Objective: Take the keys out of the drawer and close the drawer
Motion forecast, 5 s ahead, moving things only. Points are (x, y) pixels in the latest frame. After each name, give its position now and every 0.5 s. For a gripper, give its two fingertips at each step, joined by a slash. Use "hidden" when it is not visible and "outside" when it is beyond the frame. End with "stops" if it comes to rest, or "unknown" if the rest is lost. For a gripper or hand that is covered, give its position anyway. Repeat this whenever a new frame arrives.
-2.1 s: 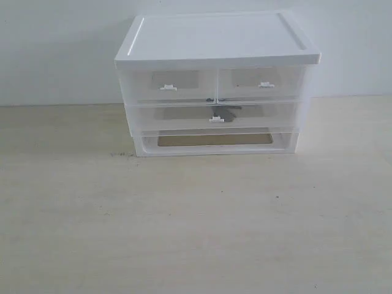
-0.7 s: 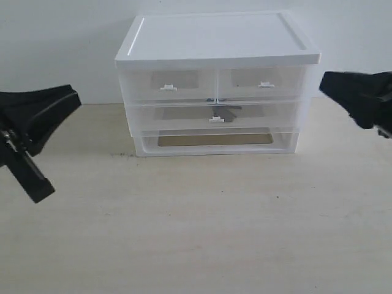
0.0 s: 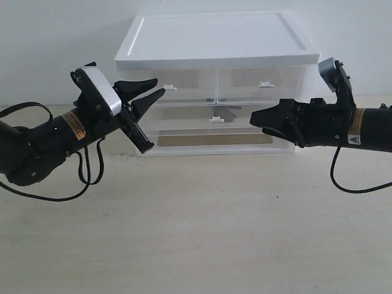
bunch of keys with blue fob: (224, 111) (224, 111) (224, 111) (224, 111) (223, 111) (223, 117) (226, 128) (229, 140) (230, 146) (230, 152) (230, 152)
wide translucent plastic drawer: (214, 104) (214, 104) (214, 104) (214, 104) (214, 104) (215, 110) (218, 120) (222, 131) (222, 138) (222, 145) (222, 145)
robot's left gripper: (154, 82)/(160, 90) (156, 78)/(166, 91) (156, 78)/(166, 91) (156, 79)/(166, 92) (156, 79)/(166, 92) (154, 76)/(165, 86) (160, 75)/(170, 81) stops
robot's right gripper: (250, 118)/(262, 127) (227, 121)/(240, 128) (216, 124)/(227, 136) (207, 113)/(217, 126) (213, 123)/(214, 124) (216, 133)/(218, 134) (221, 147)/(223, 148) (229, 174)/(231, 174) (221, 183)/(227, 184) (217, 204)/(230, 201) (247, 61)/(274, 53)

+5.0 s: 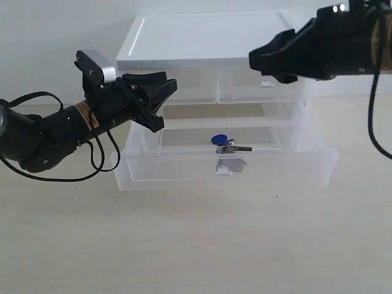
bunch of keys with blue fob: (230, 152) (230, 152) (230, 152) (230, 153) (233, 149) (239, 137) (234, 106) (240, 124) (245, 172) (227, 184) (224, 189)
wide translucent plastic drawer: (222, 145) (222, 145) (222, 145) (222, 145) (222, 145) (222, 145) (222, 145) (222, 145) (220, 139) (217, 126) (219, 123)
robot's left gripper: (161, 76)/(172, 83) (161, 77)/(172, 84) (162, 78)/(172, 85) (162, 78)/(172, 85) (162, 78)/(172, 85) (162, 78)/(172, 85) (164, 77)/(174, 85) (155, 43)/(166, 53) outside outside/(92, 1) outside/(91, 0)
robot's right gripper: (247, 61)/(274, 53) (240, 71)/(272, 53) (218, 112)/(247, 97) (214, 153)/(239, 138) (215, 154)/(229, 145) (225, 135)/(225, 134) (222, 81)/(223, 81) (227, 75)/(228, 75) (230, 174)/(231, 173) (220, 163)/(221, 163) (217, 166)/(217, 166)

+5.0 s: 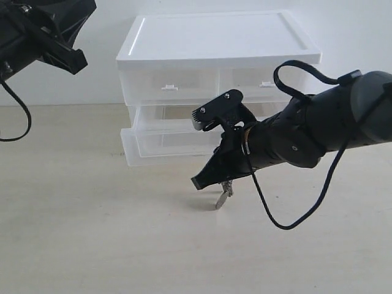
bunch of keys with blue fob: (224, 189) (219, 192) (213, 196) (209, 198) stops
wide translucent plastic drawer: (219, 123) (219, 118) (218, 114) (215, 107) stops
robot's left gripper: outside/(91, 0) outside/(90, 0) outside/(90, 0) outside/(90, 0) outside/(90, 0) (75, 7)/(88, 13) outside outside outside outside outside
robot's right gripper: (217, 166)/(217, 166) (201, 150)/(211, 142) (221, 140)/(221, 140) (223, 121)/(223, 121) (225, 118)/(225, 118) (275, 58)/(275, 58) outside outside outside stops

